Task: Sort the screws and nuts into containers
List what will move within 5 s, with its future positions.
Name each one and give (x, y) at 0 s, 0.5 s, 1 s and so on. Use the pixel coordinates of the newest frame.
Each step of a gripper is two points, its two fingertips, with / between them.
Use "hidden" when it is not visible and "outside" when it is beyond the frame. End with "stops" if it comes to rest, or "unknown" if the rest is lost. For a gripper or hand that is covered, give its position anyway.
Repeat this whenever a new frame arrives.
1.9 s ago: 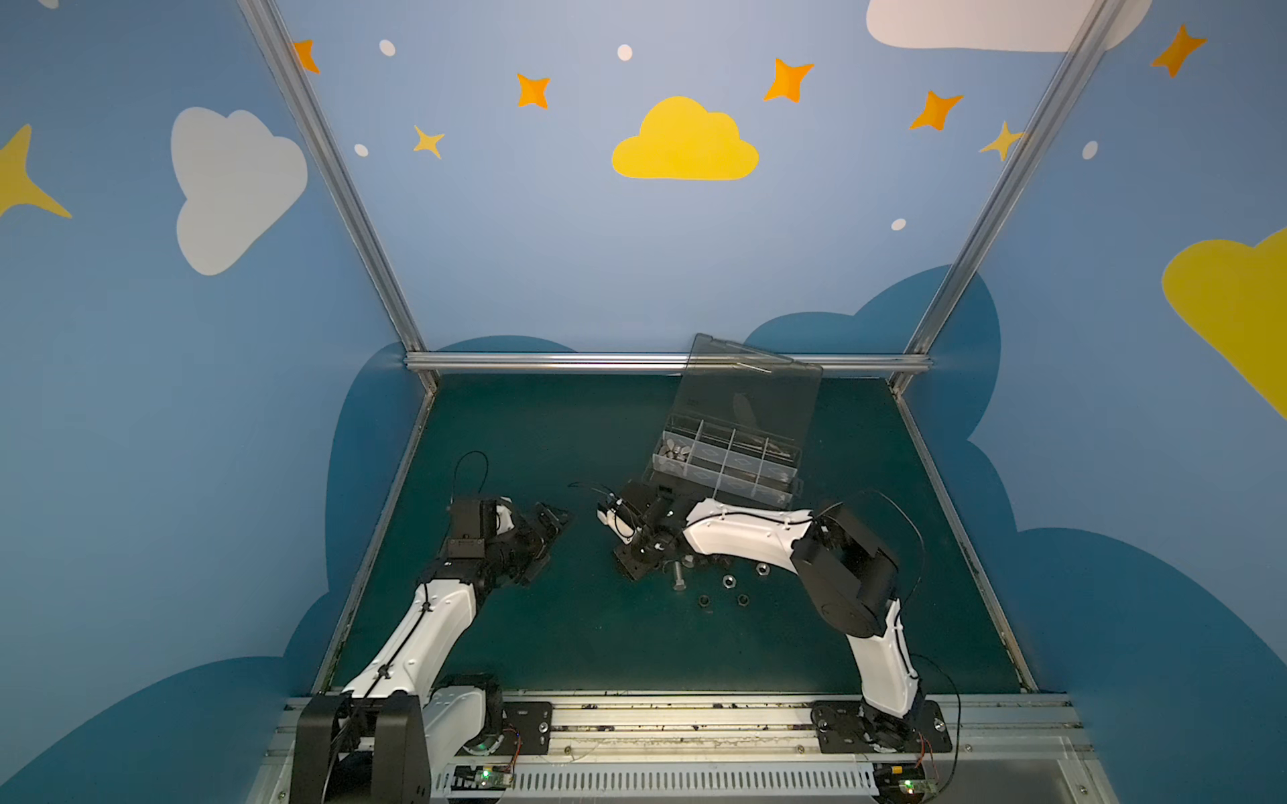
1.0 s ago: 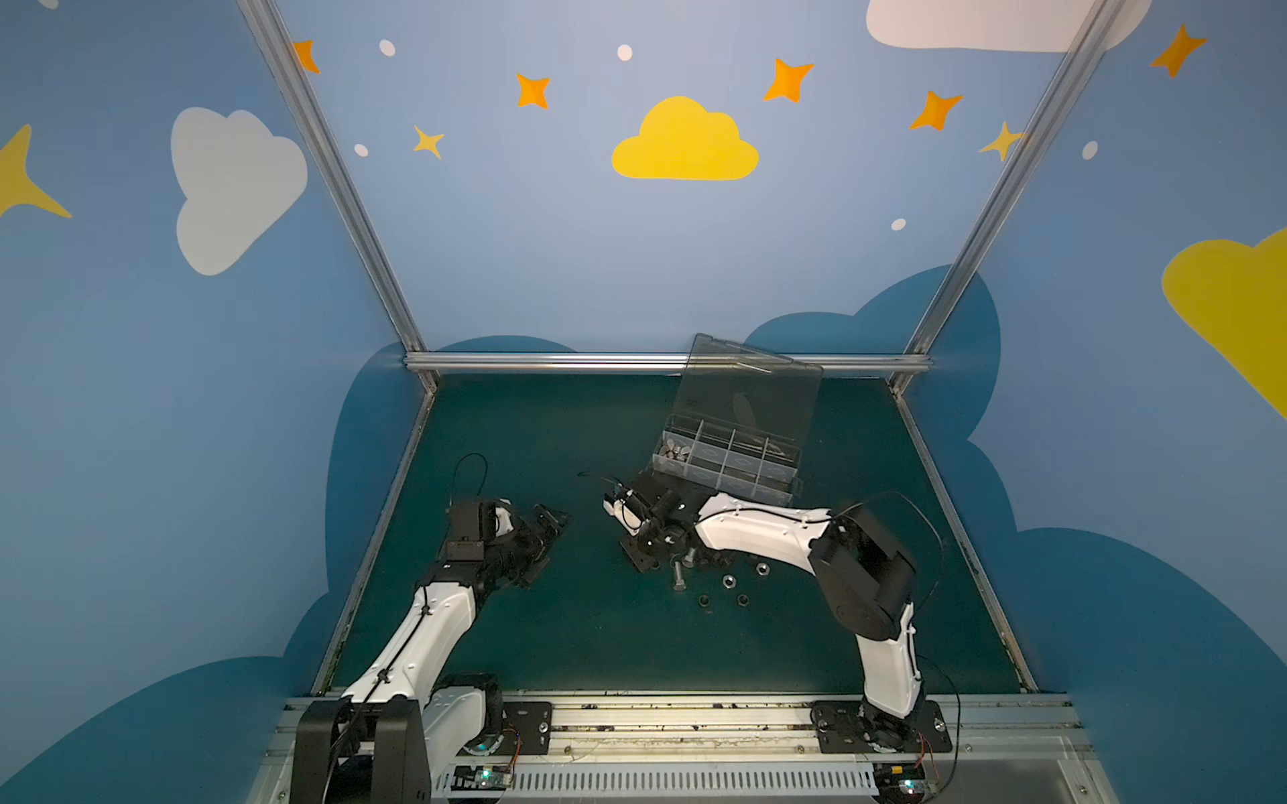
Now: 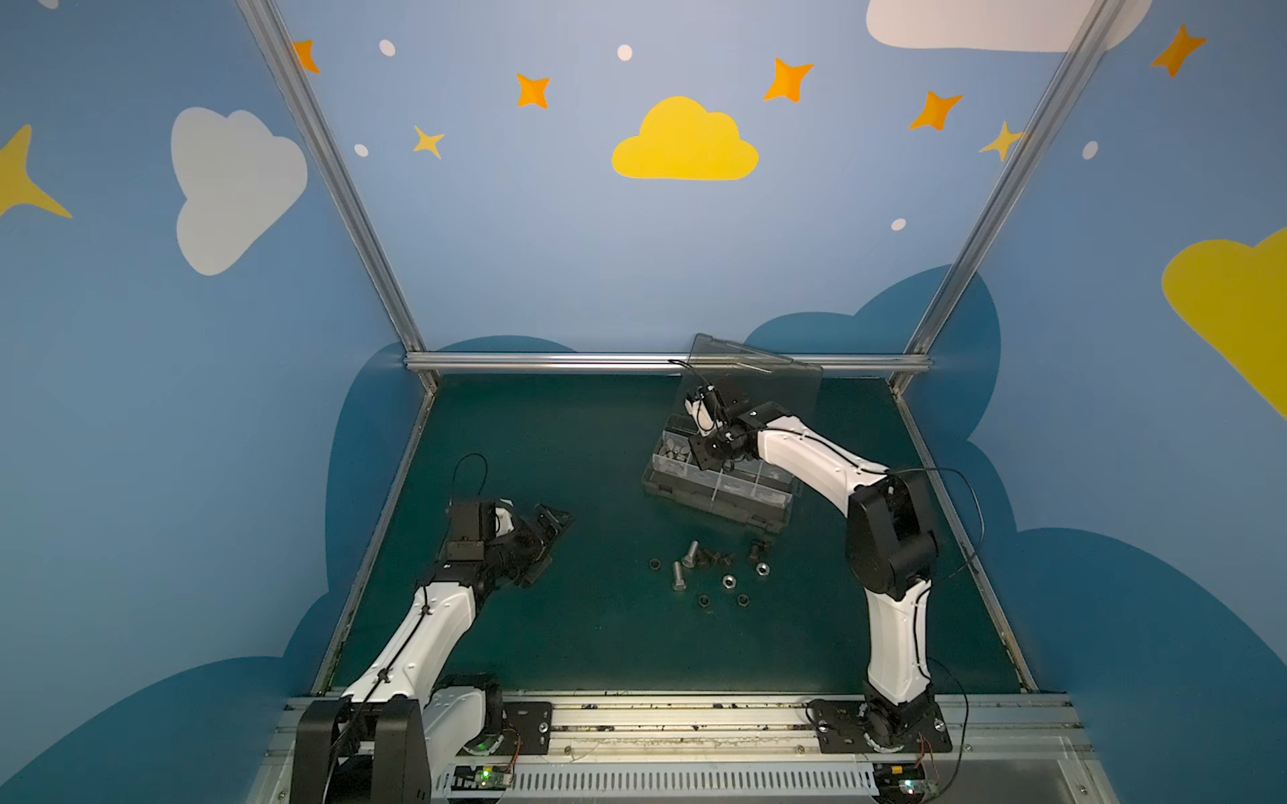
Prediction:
right gripper: (702, 468)/(712, 466) (702, 470)/(712, 468) (700, 472)/(714, 470) (674, 525)/(700, 529) (647, 570)/(673, 572) (640, 579)/(660, 573) (645, 579)/(662, 571) (648, 579)/(663, 572) (652, 579)/(664, 573) (653, 579)/(664, 573) (667, 546)/(678, 542)

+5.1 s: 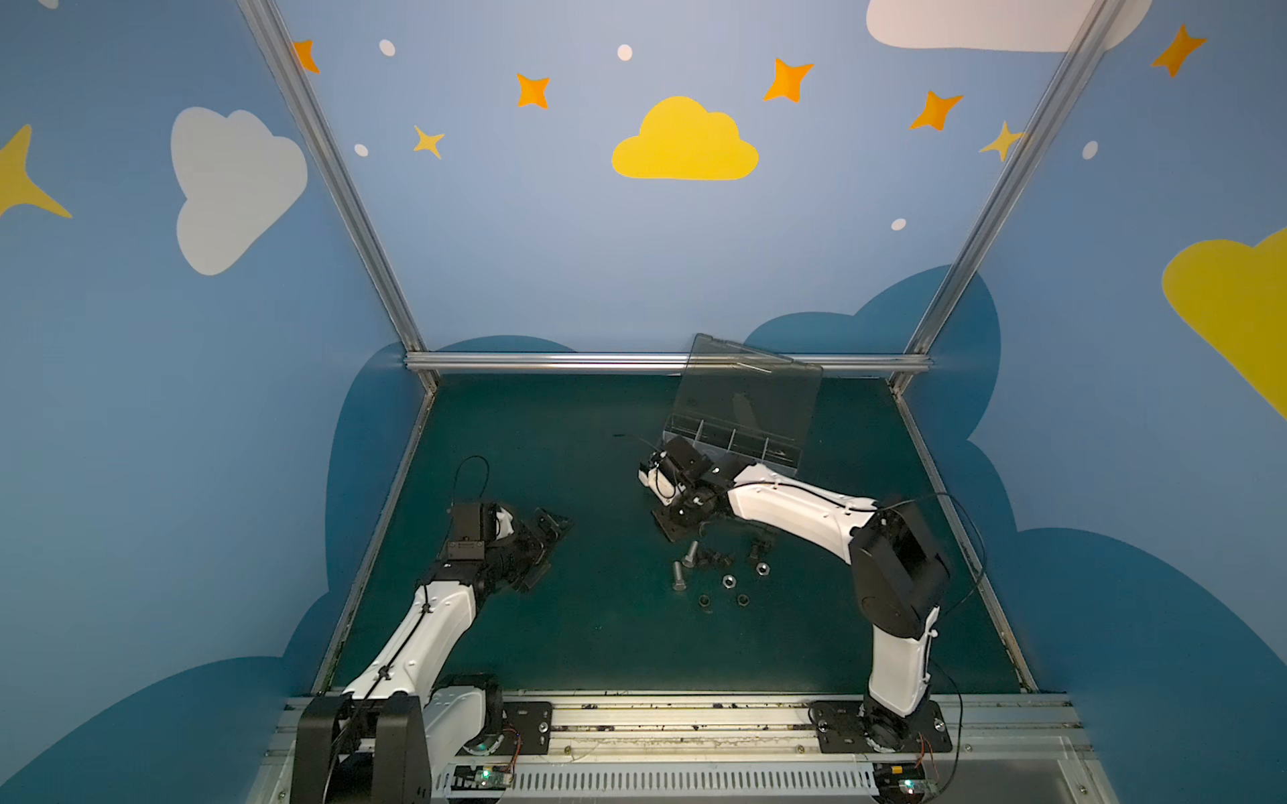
right gripper: (670, 541)/(680, 537) (701, 474)/(711, 472) (709, 465)/(720, 463) (709, 464)/(723, 462) (713, 488)/(732, 487) (716, 575)/(740, 573) (702, 602)/(725, 599) (696, 614)/(717, 609) stops

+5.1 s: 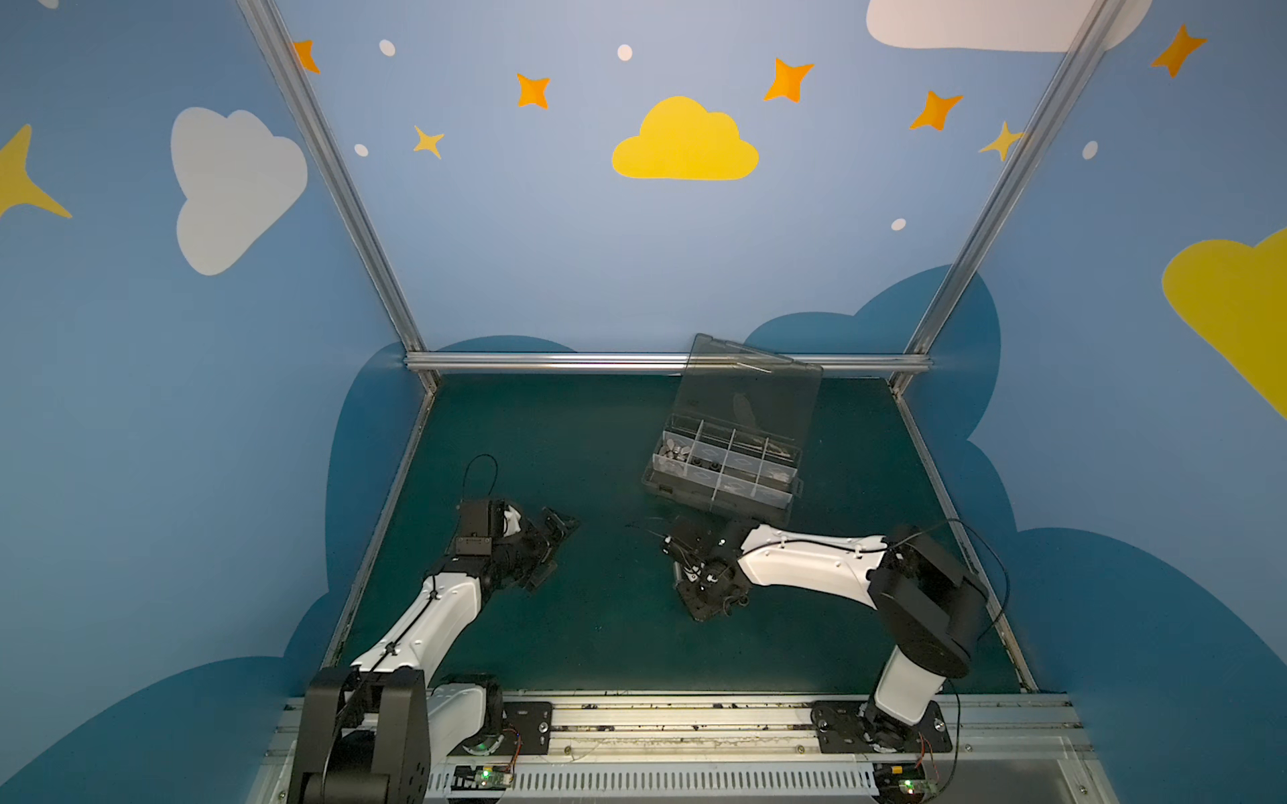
right gripper: (700, 617)/(712, 611) (699, 616)/(710, 611) (698, 613)/(708, 609) (709, 528)/(719, 526) (708, 479)/(718, 477) (703, 467)/(715, 465) (705, 466)/(720, 466) (724, 488)/(742, 488) (743, 568)/(765, 566) (737, 597)/(759, 594) (733, 616)/(754, 611)

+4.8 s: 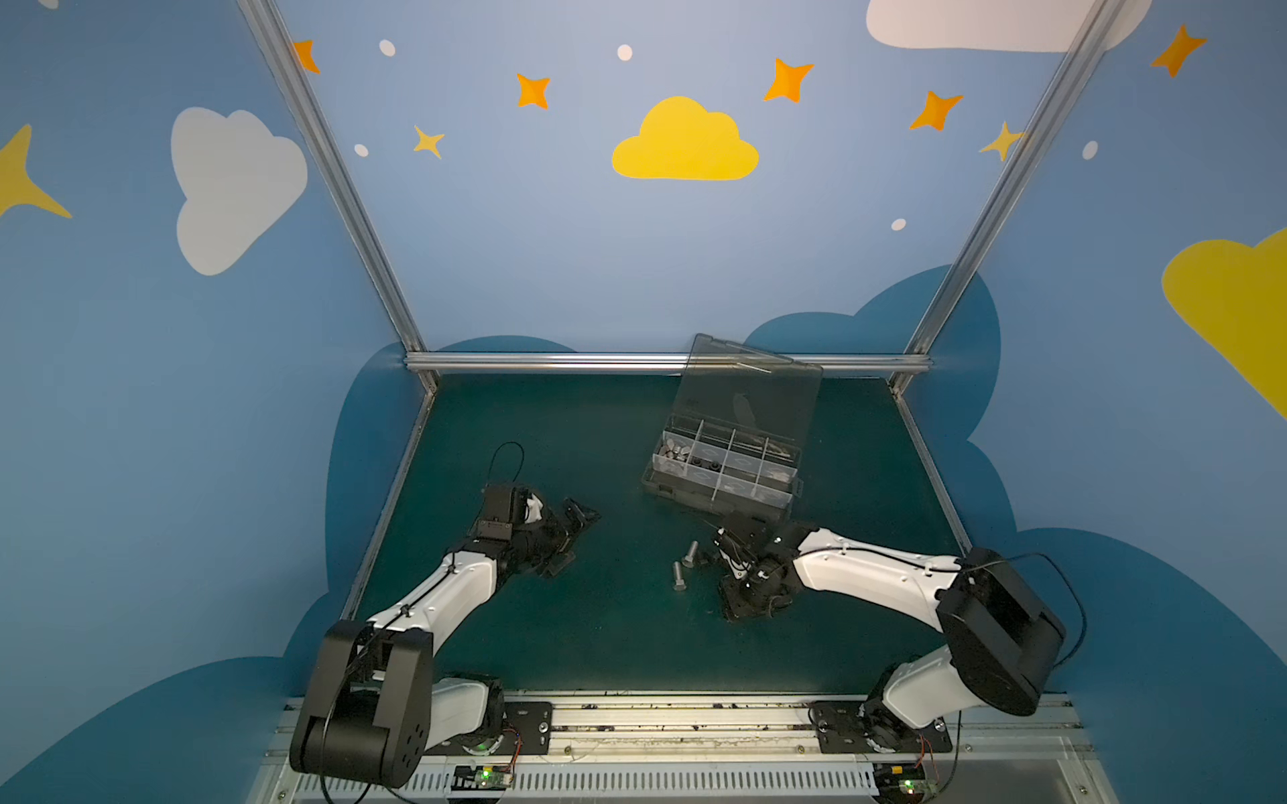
right gripper: (732, 615)/(754, 611) (736, 617)/(754, 611) (736, 615)/(752, 609) (736, 613)/(748, 607) (734, 609)/(746, 603) (730, 565)/(740, 561) (729, 458)/(739, 456) (721, 461)/(731, 459) (712, 463)/(722, 461) (707, 463)/(719, 462) (717, 473)/(733, 473)

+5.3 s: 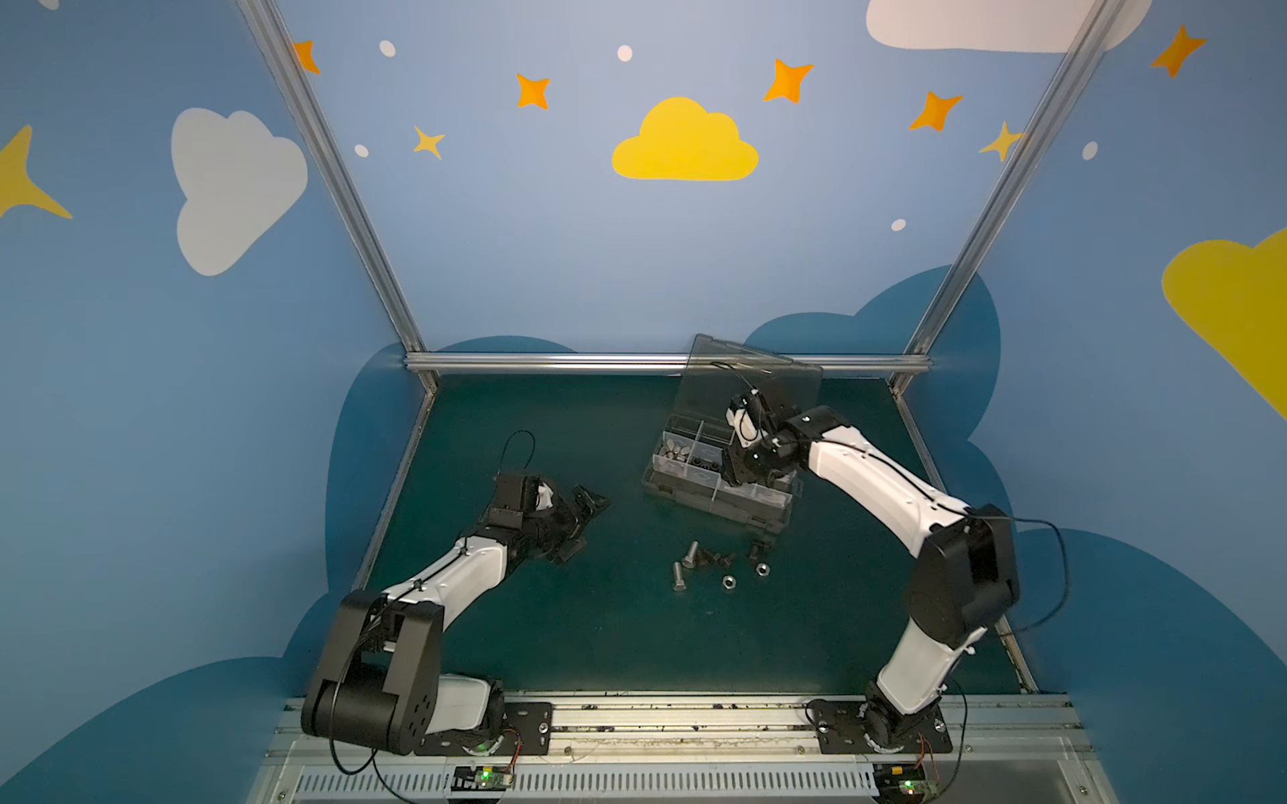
right gripper: (730, 484)/(748, 484) (768, 557)/(790, 557) (761, 566)/(782, 565) (757, 574)/(775, 571) (758, 576)/(772, 572) (758, 577)/(770, 573) (759, 553)/(771, 550) (754, 519)/(766, 517) (743, 490)/(755, 488) (735, 472)/(751, 470) (731, 508)/(750, 506)

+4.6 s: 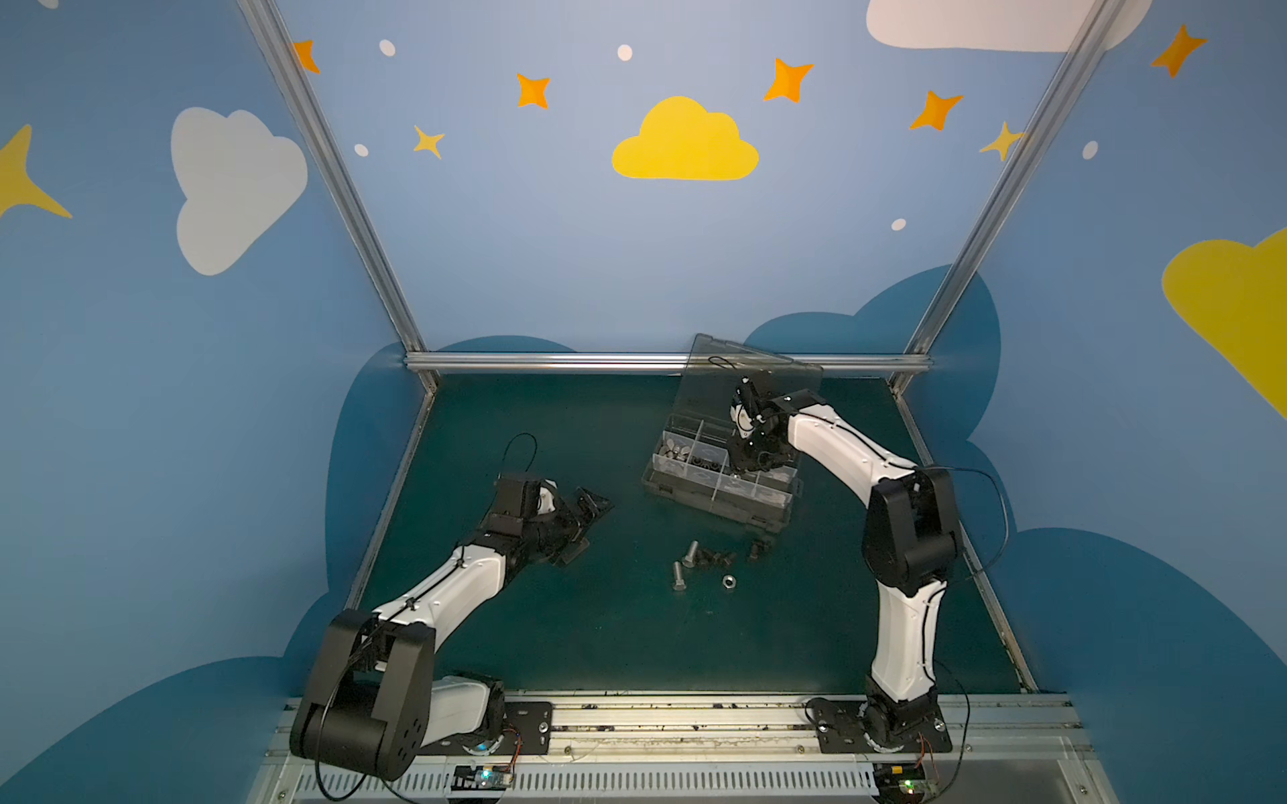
right gripper: (734, 472)/(752, 470) (730, 517)/(750, 515) (726, 561)/(747, 559) (723, 583)/(743, 580) (723, 587)/(738, 583) (725, 574)/(737, 570) (732, 507)/(744, 504) (734, 471)/(746, 469) (732, 474)/(748, 472) (734, 470)/(752, 468) (732, 507)/(753, 507)

